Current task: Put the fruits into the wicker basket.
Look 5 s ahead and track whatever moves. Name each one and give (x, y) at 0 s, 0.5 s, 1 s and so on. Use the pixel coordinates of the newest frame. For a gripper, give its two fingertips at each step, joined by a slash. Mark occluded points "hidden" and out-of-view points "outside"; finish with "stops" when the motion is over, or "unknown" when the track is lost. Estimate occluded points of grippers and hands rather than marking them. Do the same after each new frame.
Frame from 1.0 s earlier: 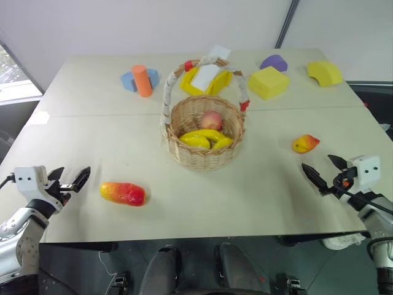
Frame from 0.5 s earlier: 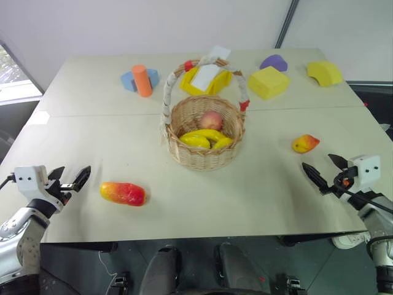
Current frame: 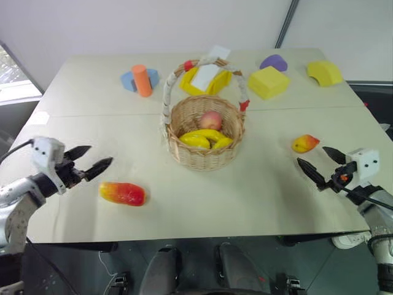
long red-yellow mango: (123, 194) (123, 194) (123, 193) (133, 179) (192, 107) (217, 134) stops
small red-yellow pear: (305, 144) (305, 144) (305, 144) (305, 144) (305, 144) (305, 144) (306, 144) (305, 141) (257, 124) (205, 122) (188, 125)
left gripper: (91, 146)/(113, 158) (124, 170)/(127, 197) (129, 184)/(121, 211) (136, 172)/(135, 182) (186, 100)/(191, 108) (206, 98)/(225, 126) (200, 138)/(213, 167) (205, 141)/(219, 171) (155, 136)/(171, 157) (154, 137)/(170, 158) (158, 136)/(175, 156)
right gripper: (297, 158)/(322, 147) (258, 180)/(272, 157) (238, 189)/(248, 160) (228, 202)/(235, 168) (229, 193)/(237, 158) (235, 169)/(250, 141) (290, 142)/(312, 139) (292, 141)/(312, 136) (243, 132)/(262, 112) (202, 129)/(221, 110) (221, 127)/(240, 106)

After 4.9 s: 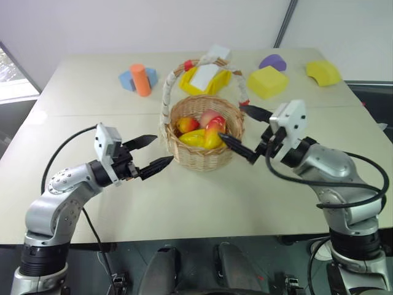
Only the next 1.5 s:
long red-yellow mango: (214, 133) (216, 133) (264, 126) (311, 119)
small red-yellow pear: (187, 125) (189, 125) (241, 115) (293, 105)
wicker basket: (204, 125) (204, 125) (256, 116) (307, 107)
pink peach: (211, 121) (211, 121) (264, 118) (317, 114)
yellow bananas: (205, 140) (205, 140) (250, 129) (296, 118)
left gripper: (158, 136)/(174, 157) (161, 132)/(177, 151) (165, 132)/(182, 151) (170, 131)/(186, 151)
right gripper: (217, 133)/(239, 107) (233, 103)/(243, 103) (282, 102)/(292, 103) (331, 102)/(340, 103)

